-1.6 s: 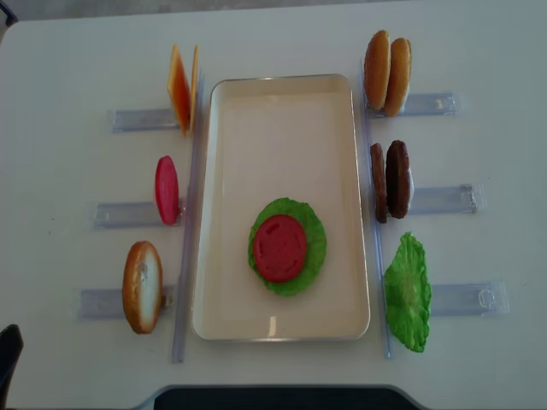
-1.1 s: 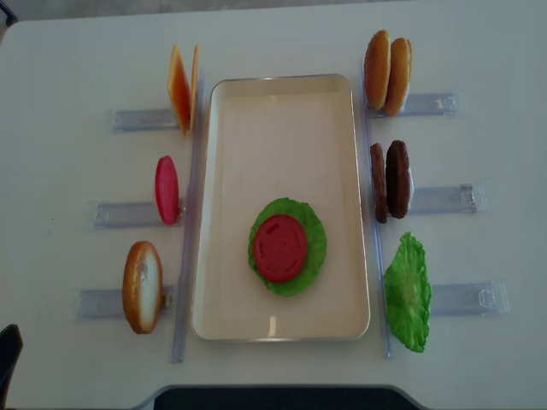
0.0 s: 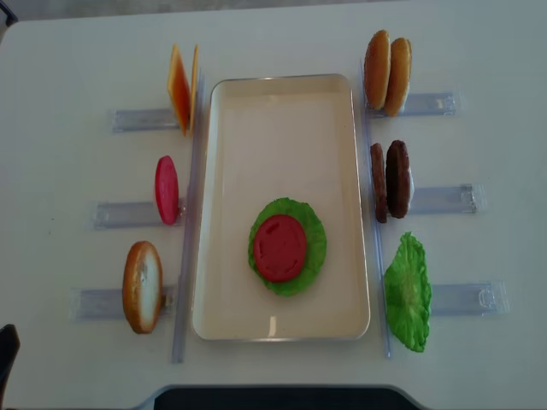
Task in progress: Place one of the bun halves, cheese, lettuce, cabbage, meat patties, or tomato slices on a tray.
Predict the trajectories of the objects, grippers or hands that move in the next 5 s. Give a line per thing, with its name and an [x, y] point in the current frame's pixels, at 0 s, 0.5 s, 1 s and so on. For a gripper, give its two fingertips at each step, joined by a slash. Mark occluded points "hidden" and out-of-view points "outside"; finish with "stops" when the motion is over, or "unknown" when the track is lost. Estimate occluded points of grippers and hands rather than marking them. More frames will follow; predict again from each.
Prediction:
right gripper: outside outside outside outside outside [342, 136]/[387, 127] [362, 149]/[404, 142] [370, 178]/[410, 169] [364, 190]/[401, 186] [361, 190]/[394, 199] [359, 188]/[393, 198]

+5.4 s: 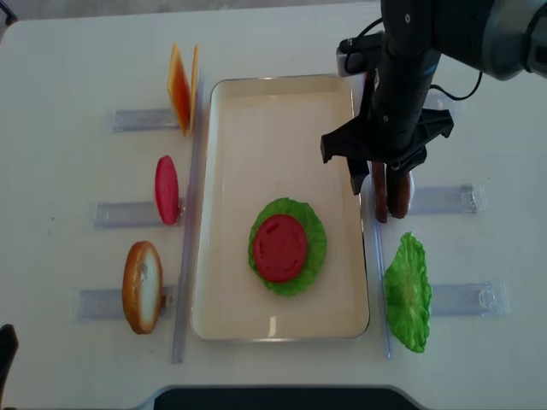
brown meat patty: [379, 183] [379, 183] [385, 182] [383, 159] [381, 136] [379, 113] [384, 178] [390, 247] [344, 245] [296, 239] [248, 233]
right gripper: [356, 194]/[392, 196] [364, 192]/[392, 192] [378, 181]/[394, 180] [375, 155]/[389, 156] [372, 129]/[384, 131] [368, 103]/[380, 107] [372, 172]/[384, 178] [376, 245]/[390, 252] [338, 240]/[349, 246] [298, 232]/[306, 237] [258, 224]/[263, 227]

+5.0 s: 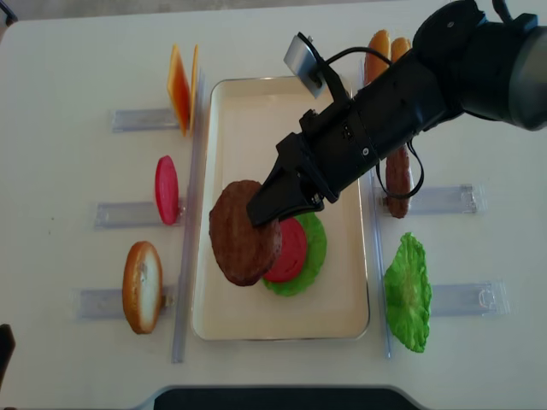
brown meat patty: [244, 232] [252, 236] [267, 234] [275, 248] stops
right gripper: [255, 223]/[260, 226] [261, 228]/[267, 231] [276, 227]/[281, 231] [282, 240]/[287, 243] [282, 241]/[287, 243] [283, 241]/[288, 243] [279, 238]/[292, 243] [285, 209]/[301, 214] [327, 160]/[346, 158] [436, 178]/[457, 177] [466, 182]/[482, 176]

